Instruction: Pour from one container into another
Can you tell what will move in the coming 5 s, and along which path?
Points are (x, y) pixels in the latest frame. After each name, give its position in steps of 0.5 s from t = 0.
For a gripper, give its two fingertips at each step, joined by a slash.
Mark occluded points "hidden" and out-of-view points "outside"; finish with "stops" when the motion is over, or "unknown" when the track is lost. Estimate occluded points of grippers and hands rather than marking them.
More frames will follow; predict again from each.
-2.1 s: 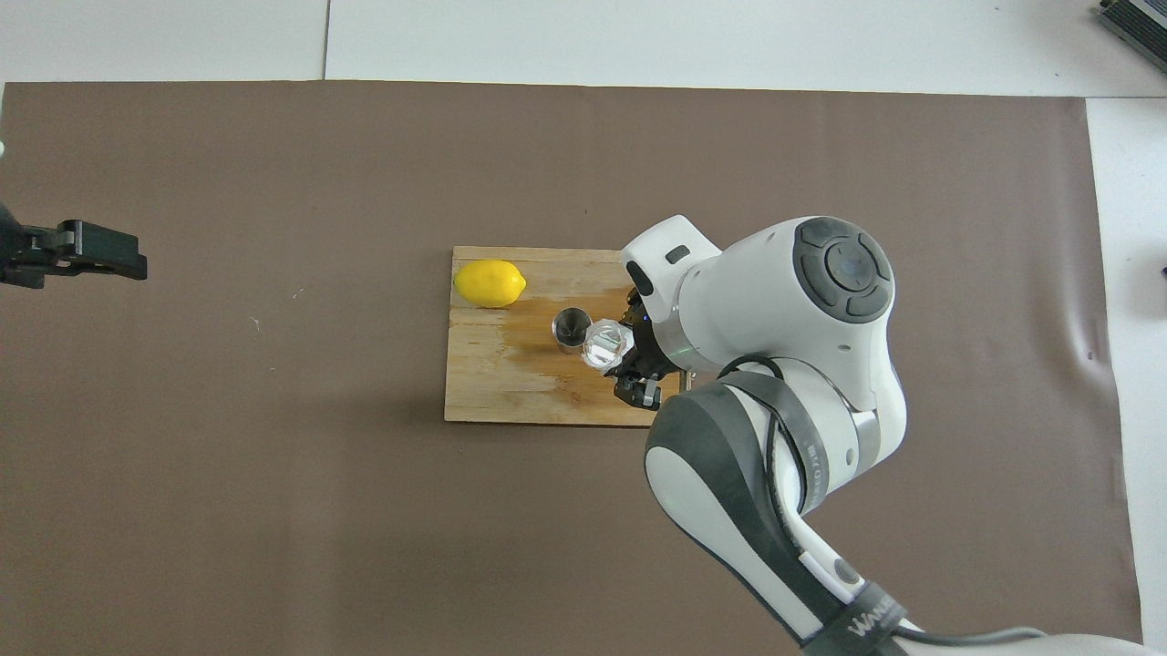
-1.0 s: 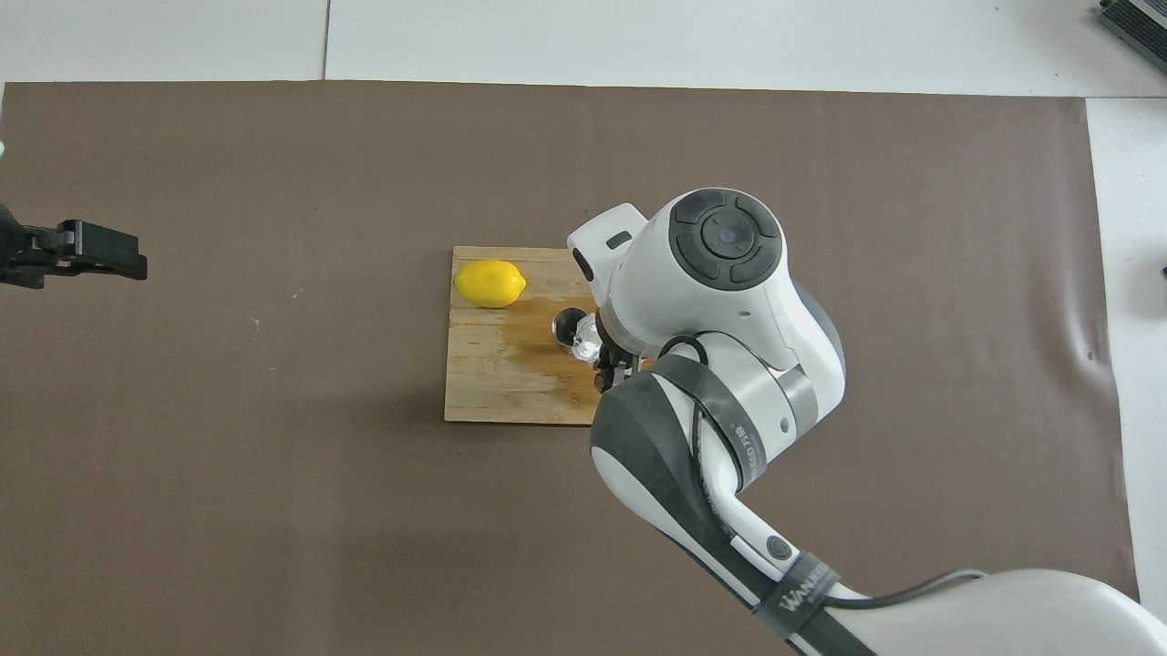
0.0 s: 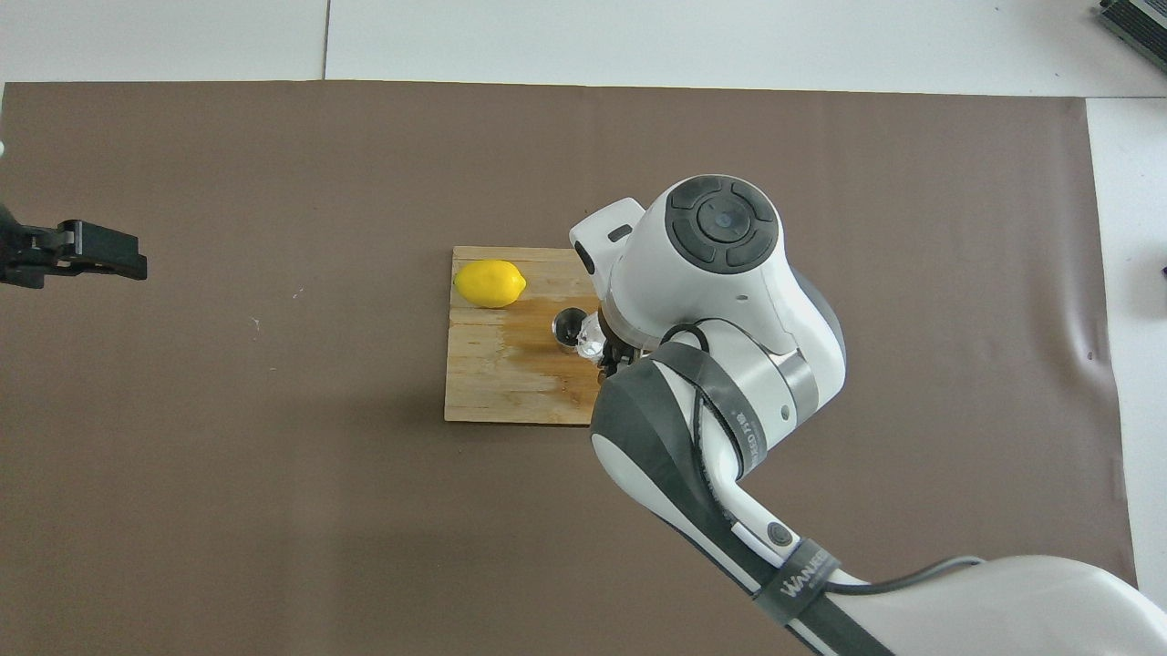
small clear glass cup: (596, 335) (598, 320) (594, 330) (591, 339) (590, 337) (590, 332) (588, 326) (581, 315) (576, 306) (649, 285) (794, 244)
robot's right gripper: (615, 324)/(607, 362) (617, 306)/(607, 343) (611, 323)/(602, 360) (612, 324)/(604, 361) (617, 323)/(608, 361) (611, 317)/(602, 354) (610, 313)/(601, 350) (599, 292)/(588, 330) (593, 276)/(581, 315) (659, 220)/(647, 262) (791, 210)/(790, 252)

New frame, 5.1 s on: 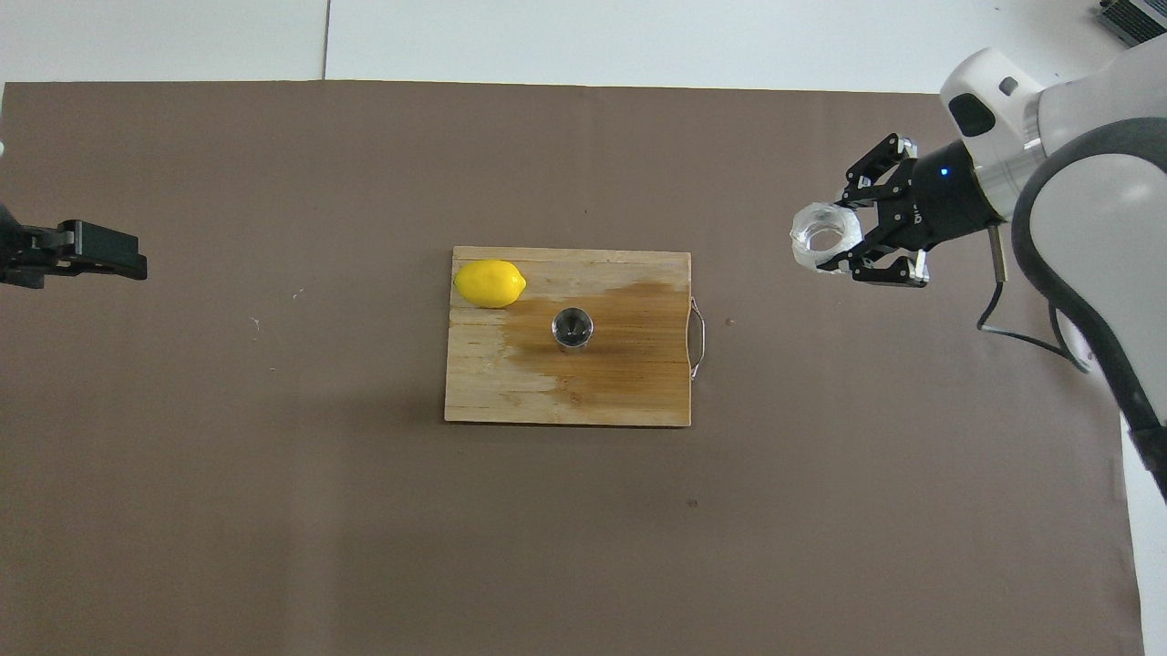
small clear glass cup: (824, 235) (903, 289) (977, 324) (967, 316) (953, 316) (946, 319) stops
robot's right gripper: (817, 219)/(818, 261) (892, 270)/(903, 310) (968, 306)/(976, 344) (958, 296)/(959, 332) (936, 303)/(936, 337) (937, 301)/(937, 344) (943, 296)/(940, 350) (986, 269)/(975, 338) (1022, 246)/(983, 303) (1022, 248)/(952, 269) (1076, 257)/(993, 260)

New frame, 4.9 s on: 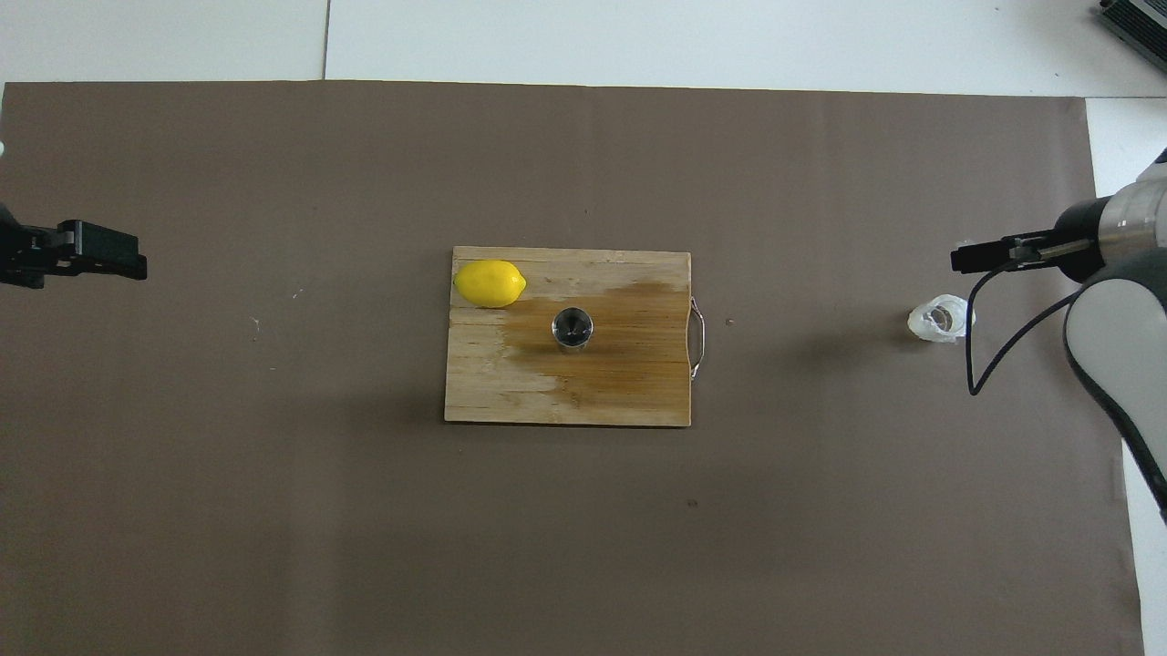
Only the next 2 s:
robot's right gripper: (1054, 251)/(975, 256) (1145, 284)/(1050, 288) (1121, 311)/(1024, 302) (1138, 301)/(1041, 295) (1148, 308)/(1051, 305)

